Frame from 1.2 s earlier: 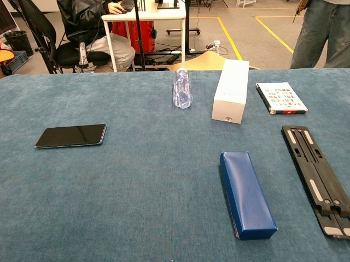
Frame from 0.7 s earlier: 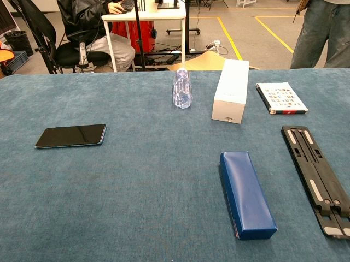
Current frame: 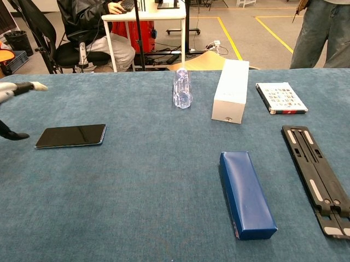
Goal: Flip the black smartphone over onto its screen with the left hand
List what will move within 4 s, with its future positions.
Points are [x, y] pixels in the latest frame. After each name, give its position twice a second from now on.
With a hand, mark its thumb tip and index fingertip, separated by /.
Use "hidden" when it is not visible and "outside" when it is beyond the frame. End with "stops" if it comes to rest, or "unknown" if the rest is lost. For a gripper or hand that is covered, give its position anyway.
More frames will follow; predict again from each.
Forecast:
black smartphone with teal back: [72, 136] [72, 135] [73, 134] [73, 132] [78, 141] [76, 142] [77, 138] [81, 139] [84, 140]
left robot hand: [28, 136]/[47, 88] [52, 142]/[69, 101] [73, 145]/[87, 110] [74, 142]/[88, 122] [78, 149]/[95, 133] [76, 148]/[95, 133] [72, 138]/[95, 125] [66, 125]/[93, 117] [64, 115]/[87, 115]

